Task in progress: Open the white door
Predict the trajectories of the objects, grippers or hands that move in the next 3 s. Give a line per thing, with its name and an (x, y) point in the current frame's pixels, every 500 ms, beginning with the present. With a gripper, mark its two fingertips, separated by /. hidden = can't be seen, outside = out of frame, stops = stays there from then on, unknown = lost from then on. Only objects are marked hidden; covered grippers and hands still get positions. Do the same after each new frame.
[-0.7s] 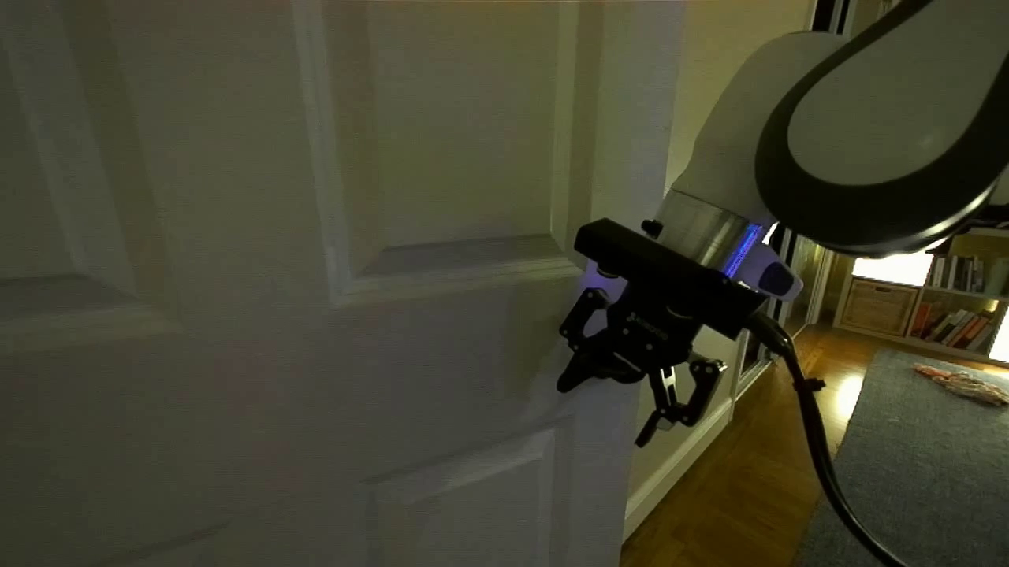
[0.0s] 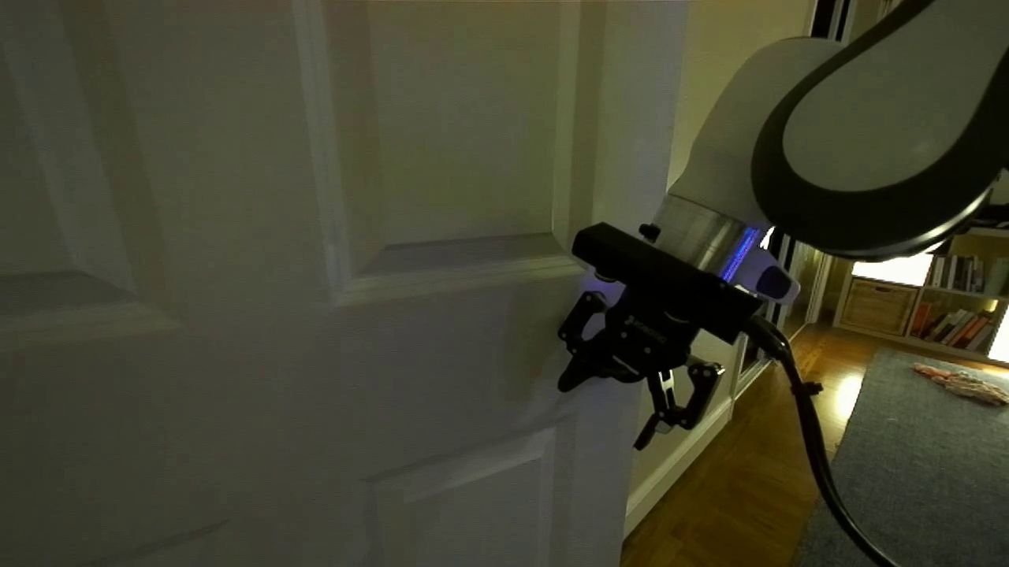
gripper: (635, 444)/(566, 388) (612, 417)/(539, 363) (605, 398)/(530, 344) (565, 391)/(484, 333) (607, 381)/(492, 331) (781, 316)/(651, 287) (854, 275)/(735, 247)

